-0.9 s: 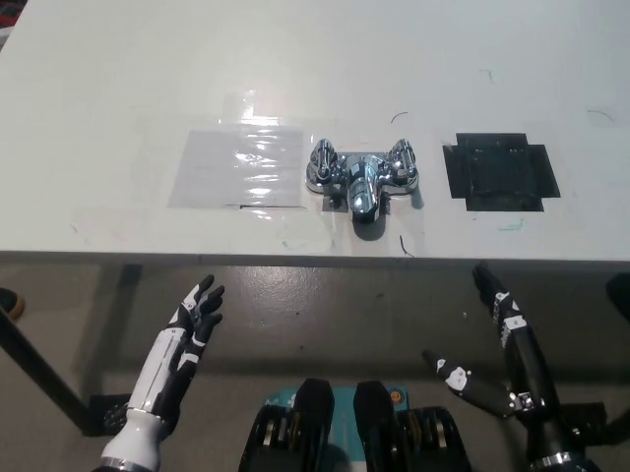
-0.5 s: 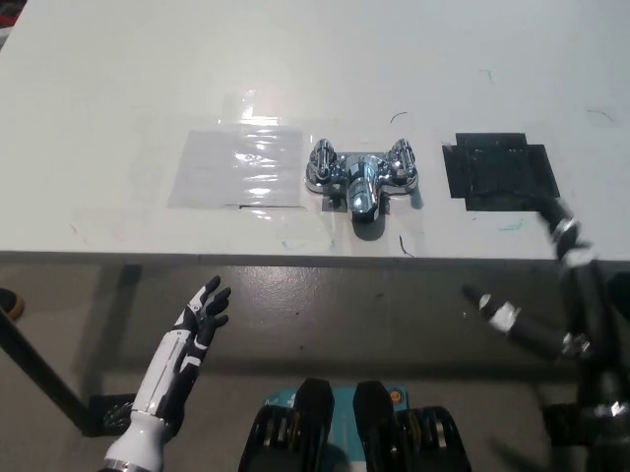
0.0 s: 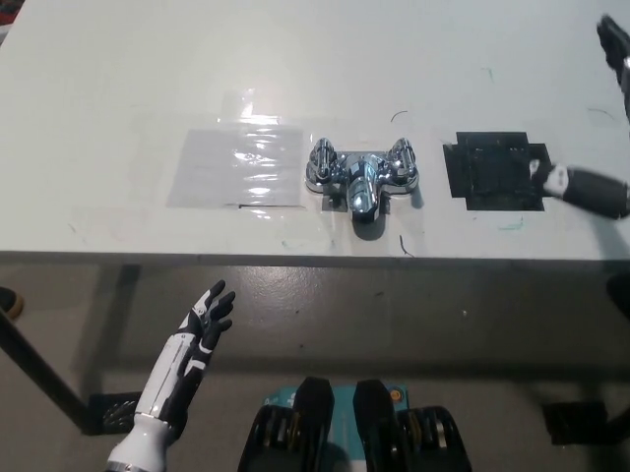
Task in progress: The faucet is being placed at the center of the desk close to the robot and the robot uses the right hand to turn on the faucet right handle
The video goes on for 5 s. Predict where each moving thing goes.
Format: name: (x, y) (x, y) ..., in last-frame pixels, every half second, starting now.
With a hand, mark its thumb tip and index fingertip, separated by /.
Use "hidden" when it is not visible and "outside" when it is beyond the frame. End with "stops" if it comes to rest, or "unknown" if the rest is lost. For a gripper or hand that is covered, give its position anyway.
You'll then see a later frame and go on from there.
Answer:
left robot hand: (230, 323)/(222, 281) (230, 324)/(222, 283) (231, 324)/(224, 283) (232, 324)/(225, 283) (232, 324)/(225, 283) (231, 319)/(225, 279) (231, 318)/(225, 278) (231, 314)/(226, 274) (231, 311)/(226, 272) (230, 309)/(226, 270) (231, 306)/(227, 266)
right robot hand: (532, 168)/(604, 17) (432, 58)/(492, 0) (400, 97)/(398, 5) (384, 132)/(362, 35) (399, 149)/(387, 61) (393, 154)/(381, 69) (389, 158)/(375, 73) (387, 163)/(368, 84) (398, 167)/(388, 90) (400, 171)/(407, 104) (407, 172)/(419, 111)

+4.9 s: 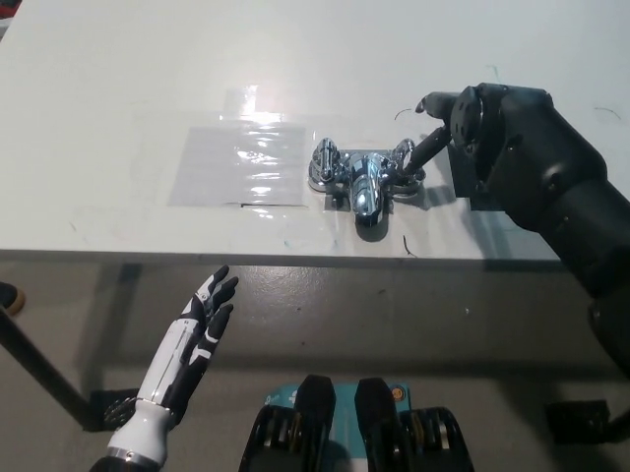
chrome faucet lever handle: (411, 157) (420, 154) (425, 147) (427, 140) stops
left robot hand: (231, 306)/(227, 266) (231, 305)/(227, 265) (232, 303)/(228, 264) (232, 301)/(228, 263) (232, 302)/(228, 263) (232, 301)/(228, 261) (233, 297)/(229, 256) (233, 294)/(229, 254) (231, 291)/(226, 252) (230, 301)/(224, 262) (230, 324)/(224, 283)
right robot hand: (405, 173)/(416, 111) (414, 170)/(427, 110) (432, 159)/(446, 104) (456, 146)/(470, 94) (512, 89)/(533, 48) (560, 13)/(601, 0) (583, 21)/(627, 0) (566, 163)/(625, 76) (495, 307)/(564, 190) (442, 358)/(487, 257) (434, 388)/(474, 292)

